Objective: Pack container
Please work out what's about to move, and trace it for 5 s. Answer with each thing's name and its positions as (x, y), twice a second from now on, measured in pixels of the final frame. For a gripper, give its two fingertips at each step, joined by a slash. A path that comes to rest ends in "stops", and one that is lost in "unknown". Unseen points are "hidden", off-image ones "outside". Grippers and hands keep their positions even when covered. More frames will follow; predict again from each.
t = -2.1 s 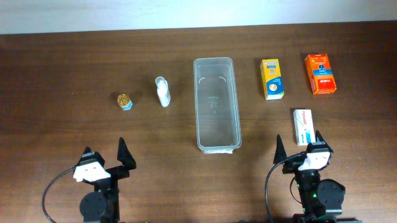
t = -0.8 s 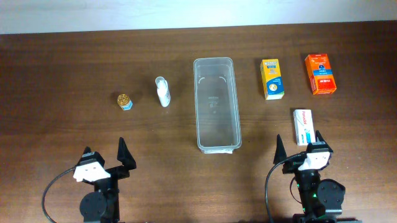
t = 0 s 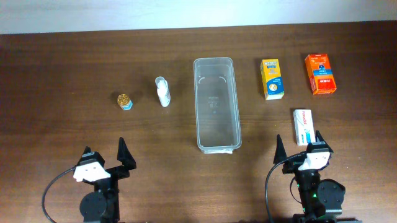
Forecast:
robot's right gripper: (279, 136)/(312, 133) (279, 136)/(312, 133) (279, 136)/(312, 133) (279, 136)/(312, 133) (291, 127)/(329, 124) (310, 116)/(360, 112) (278, 39)/(312, 27) (268, 53)/(296, 51) (268, 51)/(296, 50) (265, 65)/(290, 65) (258, 70)/(284, 69)

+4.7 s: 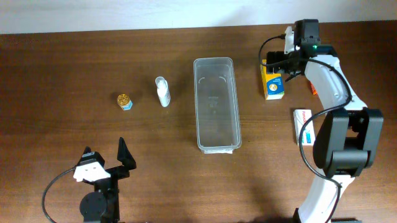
robot's right gripper: (267, 65)/(293, 65) (253, 71)/(279, 69) (257, 75)/(283, 73) (259, 80)/(284, 79) (261, 58)/(288, 56) (318, 64)/(348, 62) (312, 68)/(338, 64) (306, 74)/(331, 70) (303, 78)/(328, 75) (307, 77)/(323, 75) (309, 76)/(323, 75)

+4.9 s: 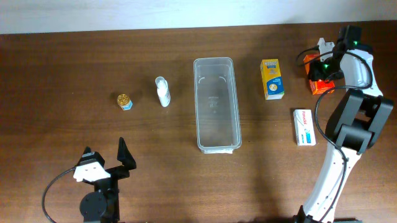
yellow and blue box: (272, 79) (272, 79) (272, 79) (272, 79) (272, 79) (272, 79) (272, 79) (272, 79) (272, 79) (273, 79) (275, 71)
orange box: (319, 74) (301, 65) (284, 56) (248, 81) (243, 85) stops
robot's right gripper: (309, 76)/(322, 75) (316, 57)/(333, 57) (272, 56)/(289, 57) (219, 68)/(236, 66) (253, 58)/(275, 60) (251, 60)/(272, 61) (254, 66)/(275, 65) (262, 71)/(286, 70) (259, 81)/(282, 79) (264, 81)/(277, 80) (267, 80)/(278, 79)

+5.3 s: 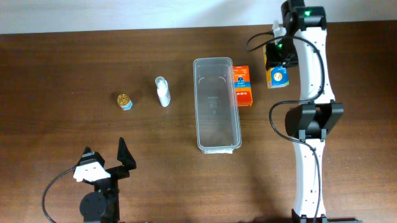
yellow and blue box: (276, 66) (260, 42) (222, 65) (219, 82) (214, 92) stops
robot's right gripper: (268, 66)/(278, 66) (250, 45)/(261, 45) (214, 68)/(226, 66) (211, 84)/(223, 84) (205, 91)/(217, 90) (206, 90)/(219, 88) (208, 89)/(224, 86) (204, 88)/(209, 88) (201, 93)/(203, 92) stops

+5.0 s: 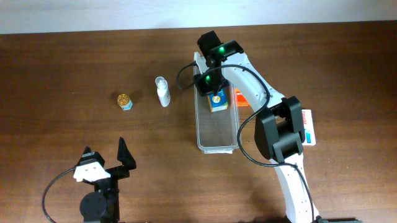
robot's right gripper: (202, 93)/(203, 93) (203, 90)/(204, 90) (206, 86)/(208, 86) (208, 84)/(209, 83) (213, 49)/(216, 48) (260, 63)/(260, 63) (245, 76)/(245, 76) (233, 77)/(233, 77) (234, 76)/(234, 76) (231, 72)/(242, 71) (230, 76)/(244, 75)

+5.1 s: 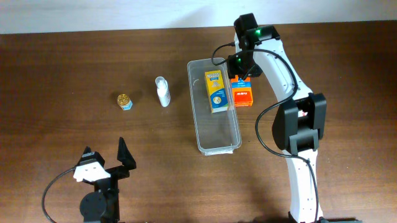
orange box: (241, 85) (241, 85) (241, 85) (241, 85) (244, 85) (247, 83) (252, 66) (231, 67) (218, 78) (214, 83) (208, 86)
robot's right gripper: (231, 76)/(245, 75) (231, 77)/(247, 77) (231, 76)/(248, 75) (230, 78)/(248, 78) (233, 78)/(245, 78) (243, 78)/(254, 79) (244, 54)/(255, 55) (223, 55)/(235, 55) (207, 71)/(219, 69) (203, 76)/(215, 74) (199, 79)/(210, 77)

